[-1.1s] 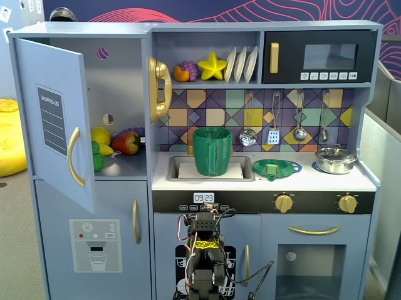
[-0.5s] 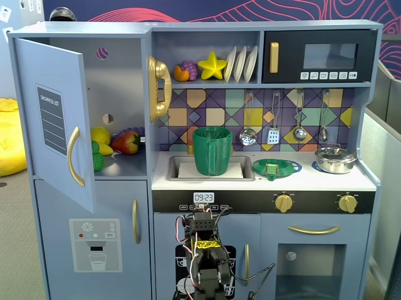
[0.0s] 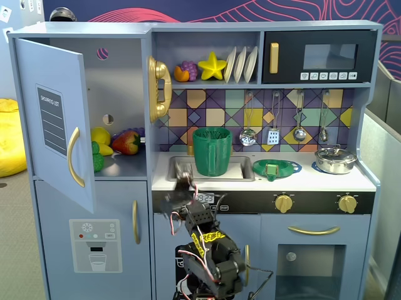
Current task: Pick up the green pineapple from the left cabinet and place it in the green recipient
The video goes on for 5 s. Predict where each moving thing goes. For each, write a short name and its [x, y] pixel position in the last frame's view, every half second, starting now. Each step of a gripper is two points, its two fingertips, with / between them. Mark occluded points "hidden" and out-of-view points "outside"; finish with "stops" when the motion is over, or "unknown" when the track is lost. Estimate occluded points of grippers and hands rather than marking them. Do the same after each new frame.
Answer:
gripper: [170, 194]/[167, 195] [139, 153]/[122, 157] [132, 159]/[116, 168] [124, 151]/[107, 159] [116, 149]/[99, 156] [110, 148]/[93, 155] [111, 146]/[94, 152] [111, 150]/[94, 154] [105, 147]/[89, 152] [102, 146]/[95, 147] [87, 126]/[81, 129]

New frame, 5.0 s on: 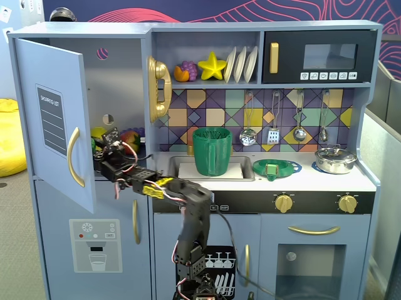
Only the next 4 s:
green toy pineapple: [92, 153] [120, 142] [175, 129] hidden hidden hidden hidden hidden hidden
gripper: [87, 126]/[81, 129] [118, 123]/[112, 127] [178, 115]/[171, 117] [215, 102]/[209, 102] [220, 109]/[214, 110] [222, 115]/[212, 115] [222, 115]/[210, 116] [217, 113]/[206, 115] [221, 176]/[212, 177]

